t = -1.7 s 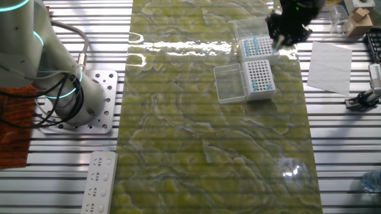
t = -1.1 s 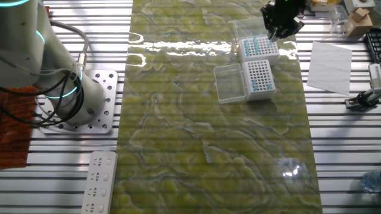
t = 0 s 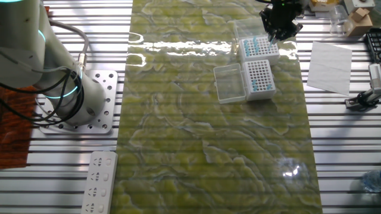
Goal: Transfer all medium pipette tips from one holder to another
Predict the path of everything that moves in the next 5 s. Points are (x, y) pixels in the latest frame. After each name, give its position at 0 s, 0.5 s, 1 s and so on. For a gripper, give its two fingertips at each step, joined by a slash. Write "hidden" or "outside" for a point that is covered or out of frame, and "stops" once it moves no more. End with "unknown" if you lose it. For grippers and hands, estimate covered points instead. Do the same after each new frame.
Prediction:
blue pipette tip: (270, 43) (270, 43) (270, 45) (268, 50) hidden hidden hidden hidden hidden hidden (267, 51)
blue pipette tip: (254, 82) (254, 82) (254, 82) (254, 82) (254, 82) (254, 82) (254, 82) (254, 82) (255, 79) (257, 71) (263, 52)
gripper: (271, 42)/(272, 43) (271, 42)/(272, 43) (269, 43)/(272, 45) (258, 52)/(269, 58) (250, 68)/(262, 72) (249, 75)/(261, 79) (249, 79)/(261, 82) (250, 83)/(258, 85) (253, 81)/(255, 81) (258, 66)/(260, 67) (263, 48)/(265, 49)

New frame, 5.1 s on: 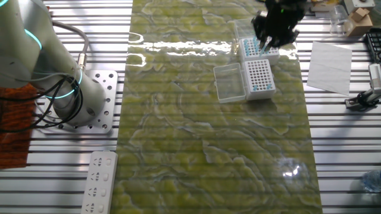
blue pipette tip: (264, 48) (268, 37) (268, 34) (269, 34) (269, 36) (269, 37) (268, 39) (267, 40) (267, 42) (266, 44) hidden
gripper: (263, 48)/(265, 49) (268, 35)/(270, 36) (269, 31)/(270, 32) (269, 34)/(271, 35) (270, 35)/(272, 36) (270, 36)/(271, 37) (269, 37)/(271, 38) (268, 39)/(269, 40) (267, 40)/(269, 41) (261, 49)/(272, 55) (255, 70)/(267, 76)

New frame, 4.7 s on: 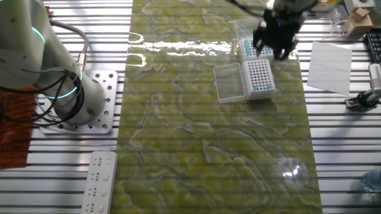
blue pipette tip: (255, 88) (255, 88) (255, 88) (255, 88) (255, 88) (255, 84) (256, 74) (261, 55) (266, 39) (270, 26) (269, 25)
gripper: (261, 49)/(272, 55) (255, 70)/(267, 76) (253, 81)/(264, 86) (251, 86)/(263, 91) (251, 88)/(260, 92) (255, 88)/(257, 89) (253, 82)/(255, 83) (255, 70)/(257, 71) (264, 43)/(265, 44) (269, 26)/(271, 27) (268, 23)/(270, 24)

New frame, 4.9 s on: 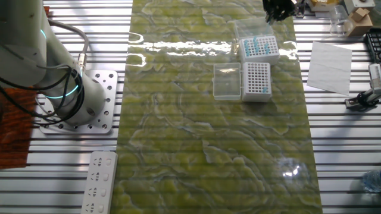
blue pipette tip: (269, 24) (269, 27) (270, 29) (269, 31) (268, 33) (267, 34) (267, 37) (266, 40) hidden (266, 40) hidden
gripper: (269, 23)/(270, 24) (270, 25)/(271, 26) (270, 28)/(272, 29) (270, 31)/(271, 32) (268, 32)/(269, 33) (267, 32)/(269, 33) (266, 33)/(269, 35) (265, 40)/(275, 46) (266, 64)/(277, 70) (262, 79)/(274, 84) (259, 85)/(271, 90)

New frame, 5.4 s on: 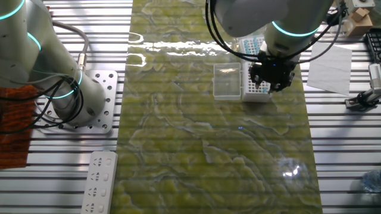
blue pipette tip: (265, 90) (264, 90) (264, 88) (266, 77) (273, 57) (281, 37) (280, 33) (280, 33) (278, 32) stops
gripper: (258, 87)/(270, 92) (262, 91)/(265, 92) (262, 89)/(264, 90) (266, 73)/(268, 74) (274, 51)/(276, 51) (281, 35)/(282, 36) (280, 33)/(281, 34) (279, 33)/(281, 34) stops

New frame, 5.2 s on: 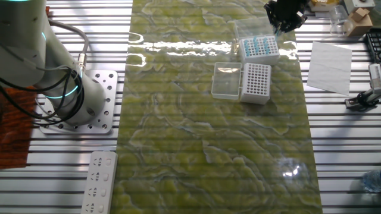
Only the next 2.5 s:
gripper: (276, 34)/(277, 35) (275, 35)/(277, 36) (275, 35)/(277, 36) (269, 35)/(277, 40) (259, 49)/(261, 50) (234, 64)/(234, 64)

